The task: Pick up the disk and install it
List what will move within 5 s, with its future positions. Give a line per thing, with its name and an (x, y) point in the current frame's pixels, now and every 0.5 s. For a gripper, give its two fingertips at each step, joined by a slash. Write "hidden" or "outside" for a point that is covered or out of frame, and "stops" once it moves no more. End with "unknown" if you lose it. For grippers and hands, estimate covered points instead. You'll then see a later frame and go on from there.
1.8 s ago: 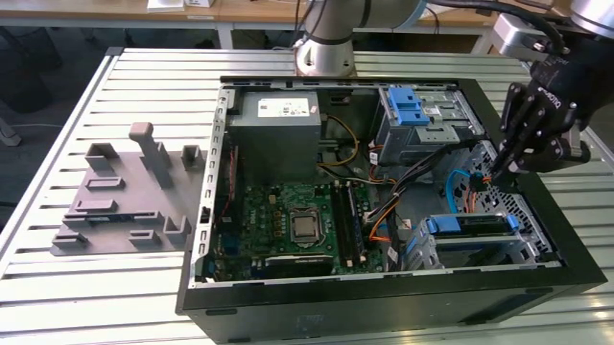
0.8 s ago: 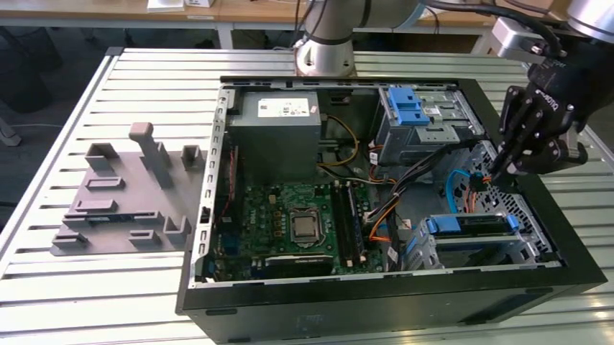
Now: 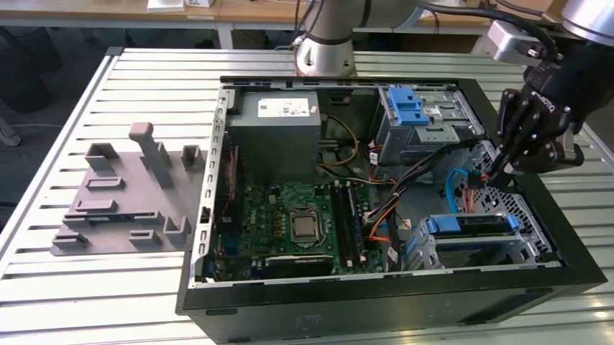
gripper: (498, 177)/(500, 180) (496, 178)/(498, 181) (496, 179)/(498, 183) (497, 183)/(499, 186) (498, 185)/(500, 189) (498, 186)/(500, 190) (497, 188)/(500, 192) (497, 192)/(499, 196) (496, 194)/(499, 198) (495, 197)/(498, 201) (493, 200)/(496, 205)

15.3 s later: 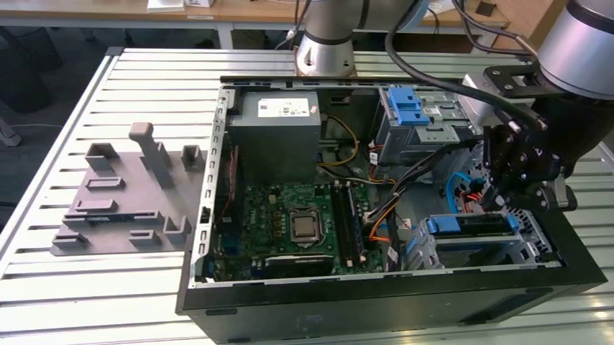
gripper: (492, 206)/(492, 207) (486, 206)/(486, 207) (486, 203)/(487, 203) (487, 200)/(488, 200) (487, 197)/(487, 197) (486, 193)/(486, 194) (485, 189)/(485, 189) (483, 185)/(484, 186) (482, 184)/(483, 185) (481, 182)/(482, 183) (479, 179)/(481, 184)

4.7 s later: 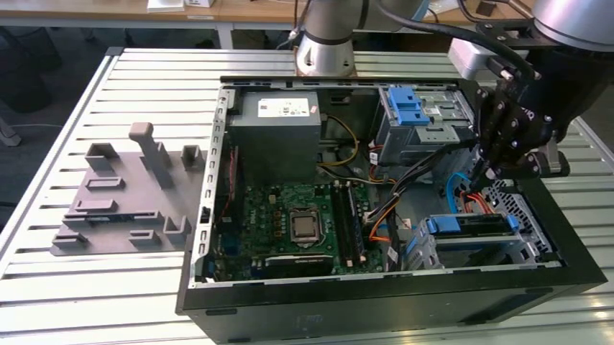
gripper: (481, 181)/(481, 182) (478, 179)/(481, 184) (474, 176)/(480, 186) (471, 177)/(476, 187) (470, 178)/(475, 187) (469, 179)/(474, 188) (469, 181)/(473, 188) (469, 181)/(471, 185) (468, 181)/(470, 185) (468, 184)/(470, 189) (467, 187)/(470, 192)

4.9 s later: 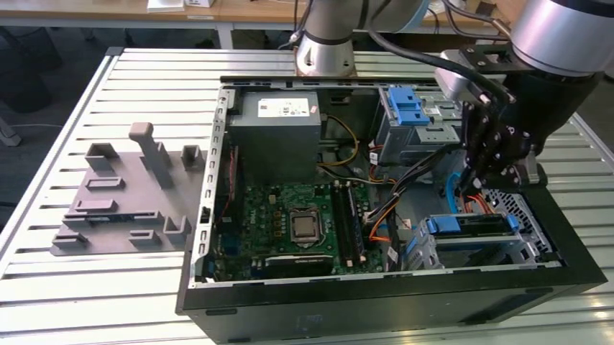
gripper: (468, 187)/(470, 191) (468, 191)/(470, 196) (469, 196)/(472, 200) (470, 199)/(472, 203) (469, 199)/(471, 203) (470, 203)/(472, 208) (471, 207)/(473, 211) (472, 210)/(474, 215) stops

